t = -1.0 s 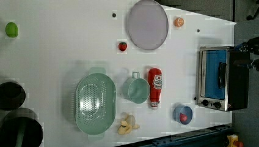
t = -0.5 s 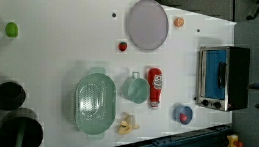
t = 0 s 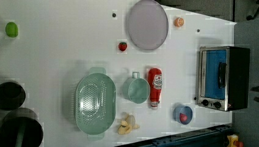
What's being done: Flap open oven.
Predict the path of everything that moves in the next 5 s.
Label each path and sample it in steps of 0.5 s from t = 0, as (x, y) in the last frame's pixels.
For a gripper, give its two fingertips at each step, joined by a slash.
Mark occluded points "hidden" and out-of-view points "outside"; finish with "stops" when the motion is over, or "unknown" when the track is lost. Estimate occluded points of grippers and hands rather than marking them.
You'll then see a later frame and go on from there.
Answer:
blue oven door with black handle: (216, 75) (216, 75) (216, 75) (216, 75) (216, 75) (216, 75) (216, 75) (214, 75) (209, 75) (202, 74) (196, 74)
robot gripper: (250, 89)/(253, 98) (236, 88)/(237, 93) (237, 82)/(238, 84) (232, 79)/(234, 81) (228, 79)/(229, 81) (224, 79)/(225, 81) (223, 77)/(224, 79) (219, 75)/(220, 77) (206, 74)/(207, 76) (194, 75)/(195, 77) (183, 76)/(185, 78)

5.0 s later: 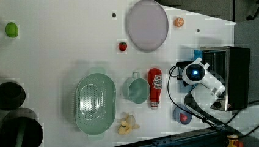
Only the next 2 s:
robot gripper: (184, 76)/(185, 78) (181, 76)/(182, 78) (184, 70)/(186, 72) (224, 74)/(226, 76) (245, 76)/(247, 78)

